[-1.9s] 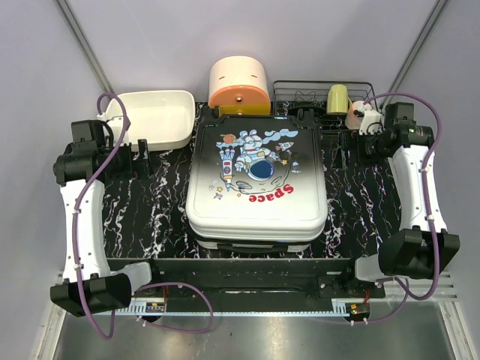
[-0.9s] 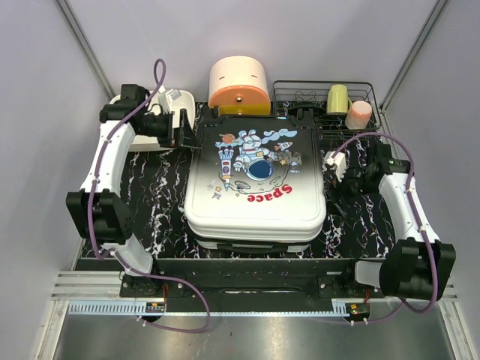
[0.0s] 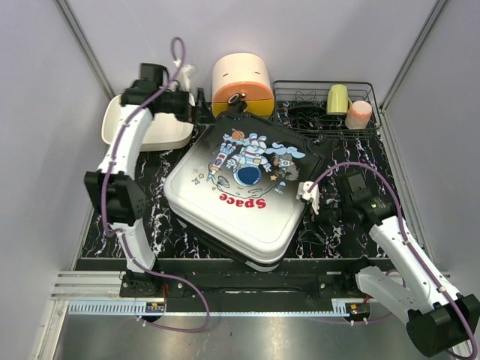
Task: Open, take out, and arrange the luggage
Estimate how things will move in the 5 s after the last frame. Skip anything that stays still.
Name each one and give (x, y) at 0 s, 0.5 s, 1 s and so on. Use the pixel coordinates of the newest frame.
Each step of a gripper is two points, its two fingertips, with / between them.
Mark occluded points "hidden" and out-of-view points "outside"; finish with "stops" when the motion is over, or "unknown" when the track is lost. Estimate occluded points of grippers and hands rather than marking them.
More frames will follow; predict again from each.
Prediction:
space-print suitcase: (246, 187) (233, 186) (224, 185) (224, 184) (226, 186) (226, 186) (226, 186) (226, 186) (227, 186) (228, 186) (232, 185)
left gripper: (216, 120)/(209, 128) (165, 153)/(159, 163) (149, 123)/(144, 133) (210, 111)/(204, 118) (219, 123)/(212, 130) (188, 124)/(182, 131) (189, 127)/(183, 134) (188, 128)/(182, 135) (188, 129)/(182, 136) (189, 131)/(183, 137) (193, 131)/(187, 137)
right gripper: (299, 239)/(305, 219) (275, 262)/(281, 238) (258, 246)/(255, 214) (289, 185)/(294, 157) (306, 217)/(308, 198) (306, 219)/(310, 210) (298, 210)/(303, 203) (299, 207)/(304, 200) (305, 198)/(309, 191) (311, 188)/(314, 182) (315, 178)/(315, 171)

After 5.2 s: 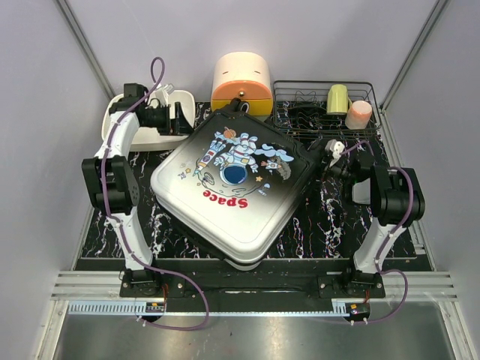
space-print suitcase: (233, 184) (233, 184) (234, 185) (235, 186) (237, 187) (235, 190) (231, 196) (228, 199) (228, 197) (232, 183) (214, 179)
left gripper: (194, 131)/(188, 137) (189, 119)/(183, 126) (197, 109)/(187, 121) (217, 119)/(201, 136) (195, 123)/(188, 131) (172, 169)/(160, 185) (178, 168)/(160, 188) (175, 159)/(159, 177) (169, 179)/(149, 198) (178, 142)/(160, 158) (168, 133)/(153, 147)
right gripper: (317, 173)/(315, 166) (325, 167)/(326, 161) (342, 150)/(346, 150) (337, 133)/(343, 141) (308, 144)/(316, 153) (299, 166)/(310, 172) (301, 186)/(314, 188) (301, 194)/(316, 196) (300, 192)/(318, 197) (295, 205)/(312, 208) (280, 219)/(294, 215)

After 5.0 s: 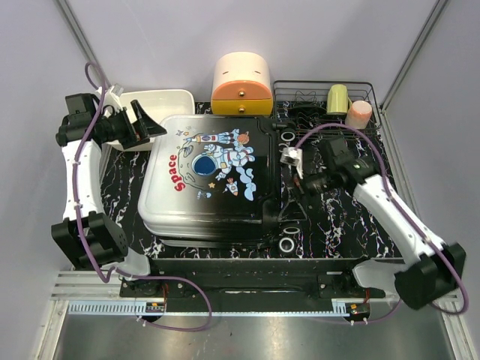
space-print suitcase: (213, 178) (213, 178) (213, 178) (212, 178) (209, 178) (204, 177) (202, 177) (202, 177) (202, 177) (202, 176) (197, 180)
left gripper: (167, 132)/(152, 146) (173, 129)/(157, 143) (176, 131)/(159, 145) (178, 134)/(161, 147) (178, 137)/(160, 151) (173, 137)/(156, 152) (170, 138)/(153, 153) (170, 138)/(153, 153) (168, 136)/(151, 151) (166, 133)/(150, 147) (171, 130)/(157, 142)
right gripper: (279, 220)/(293, 216) (305, 200)/(311, 191) (299, 221)/(300, 206) (293, 232)/(289, 214) (284, 226)/(281, 213) (274, 222)/(275, 215) (272, 222)/(273, 215) (272, 222)/(273, 216) (273, 214)/(274, 207) (272, 200)/(274, 195) (263, 213)/(266, 208)

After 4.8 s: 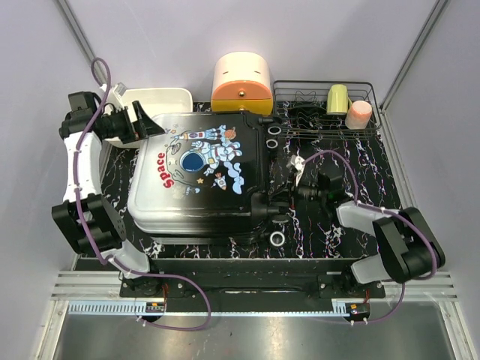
space-print suitcase: (201, 175) (195, 184) stops
left gripper: (166, 131)/(150, 146) (175, 127)/(162, 139) (174, 126)/(162, 138) (169, 131)/(156, 143) (164, 134)/(151, 146) (162, 133)/(149, 145) (158, 130)/(147, 141) (179, 125)/(167, 135) (221, 118)/(211, 126) (239, 121)/(228, 128) (240, 122)/(228, 130)
right gripper: (271, 199)/(273, 193) (260, 212)/(263, 207) (268, 189)/(270, 182) (272, 187)/(276, 176) (269, 190)/(273, 177) (269, 185)/(271, 178) (268, 188)/(271, 182) (267, 198)/(270, 193) (265, 202)/(267, 196) (271, 187)/(274, 182) (281, 160)/(282, 153)

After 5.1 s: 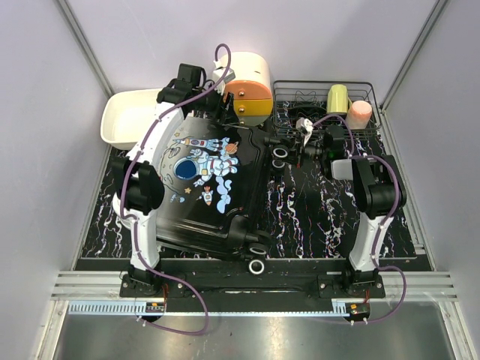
left gripper: (239, 122)/(227, 130) (241, 125)/(227, 131) (233, 122)/(220, 128) (188, 114)/(178, 123) (137, 151)/(124, 164) (121, 180)/(105, 203) (126, 184)/(108, 208) (130, 172)/(112, 195) (128, 163)/(111, 187) (125, 178)/(107, 206) (129, 187)/(111, 217)
right gripper: (282, 155)/(283, 148) (278, 143)/(279, 137) (270, 138)/(272, 131) (272, 134)/(275, 128) (273, 140)/(275, 132) (275, 148)/(276, 140) (277, 164)/(279, 153) (283, 198)/(289, 181) (296, 173)/(296, 160) (299, 162)/(281, 148) (291, 157)/(270, 143)

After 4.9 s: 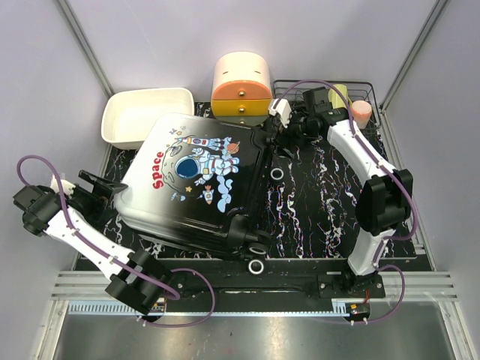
space-print suitcase: (197, 183) (199, 183) (206, 186) (212, 195) (215, 195) (222, 190) (229, 180) (232, 177) (233, 177) (227, 177) (221, 183)
left gripper: (128, 186)/(109, 216) (131, 188)/(114, 217) (136, 173)/(118, 198) (150, 155)/(130, 176) (145, 159)/(127, 181) (157, 175)/(137, 199) (162, 142)/(145, 161) (165, 143)/(148, 156) (179, 158)/(157, 167) (192, 142)/(173, 149) (197, 139)/(179, 143)
right gripper: (291, 157)/(270, 143) (292, 160)/(271, 146) (306, 178)/(286, 161) (315, 200)/(297, 181) (314, 202)/(298, 183) (317, 205)/(301, 185) (313, 207)/(299, 191) (309, 171)/(314, 168) (312, 180)/(307, 168) (308, 215)/(293, 202) (281, 227)/(282, 209)

